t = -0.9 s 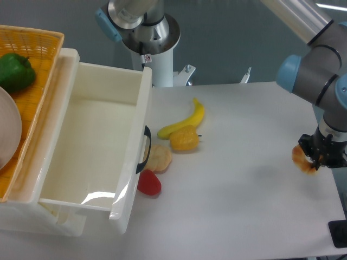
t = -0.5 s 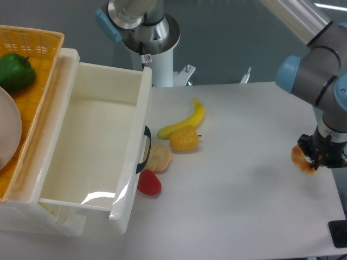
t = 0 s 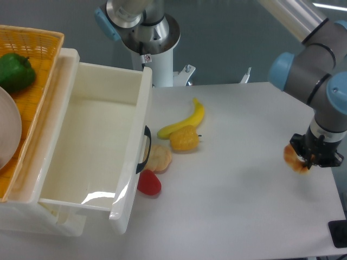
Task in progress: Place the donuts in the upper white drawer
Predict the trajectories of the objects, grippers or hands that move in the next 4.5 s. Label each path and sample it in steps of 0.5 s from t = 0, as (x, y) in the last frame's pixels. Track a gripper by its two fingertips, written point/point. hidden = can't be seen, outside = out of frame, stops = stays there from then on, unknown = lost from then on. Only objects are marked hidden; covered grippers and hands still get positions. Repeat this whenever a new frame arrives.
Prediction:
glazed ring donut: (297, 159) (265, 149) (218, 145) (167, 141) (116, 134) (107, 159) (116, 180) (119, 184) stops
gripper: (310, 167)/(306, 165) (281, 154)/(278, 153) (232, 154)/(228, 153) (186, 146)/(183, 146) (126, 141)/(121, 139) (110, 137)/(94, 133) (116, 138)/(78, 126) (138, 128)/(97, 118) (203, 128)/(163, 119) (243, 142)/(208, 132)

